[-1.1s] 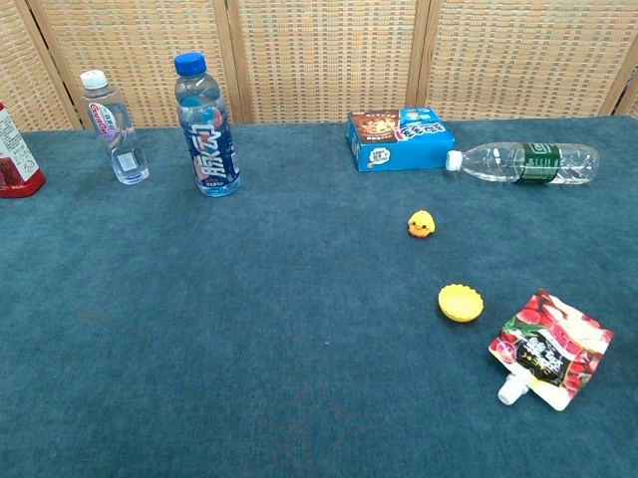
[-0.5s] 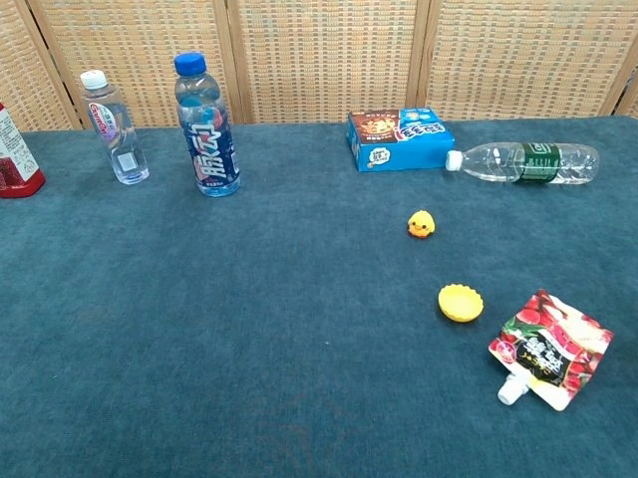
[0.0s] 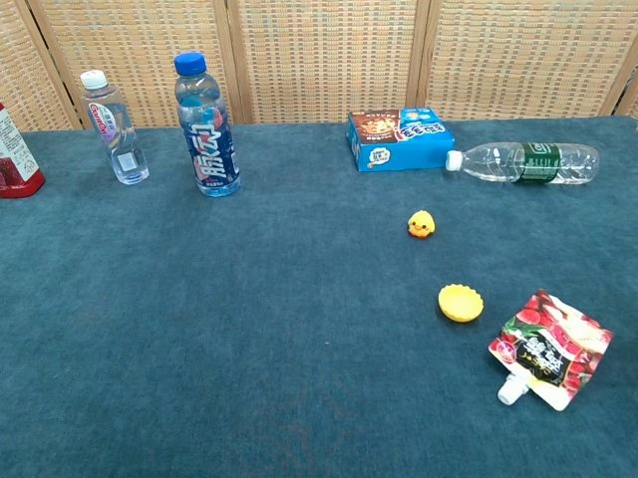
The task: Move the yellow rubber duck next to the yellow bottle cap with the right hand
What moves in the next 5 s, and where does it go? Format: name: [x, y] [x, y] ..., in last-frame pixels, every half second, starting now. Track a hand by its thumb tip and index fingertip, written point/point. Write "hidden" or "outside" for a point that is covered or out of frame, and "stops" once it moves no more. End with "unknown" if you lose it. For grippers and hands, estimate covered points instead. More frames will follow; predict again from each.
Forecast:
yellow rubber duck: [421, 224] [421, 224] [421, 224] [421, 224] [421, 224] [421, 226] [421, 227] [426, 239] [444, 269] [446, 282] [456, 292]
right robot hand: outside [552, 190]/[512, 115] [445, 213]/[415, 168] [431, 227]/[407, 191] [430, 236]/[408, 203] [432, 242]/[414, 215] [426, 242]/[411, 218] [433, 256]/[415, 229] [452, 289]/[430, 257] [454, 302]/[432, 270] [465, 309]/[440, 278]

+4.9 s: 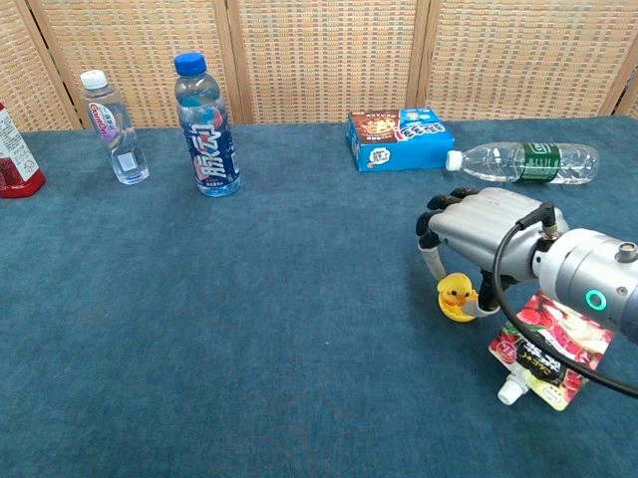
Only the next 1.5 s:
right robot hand: [465, 309]/[442, 278] [467, 298]/[431, 254] [523, 268]/[472, 190] [603, 254]/[547, 147]

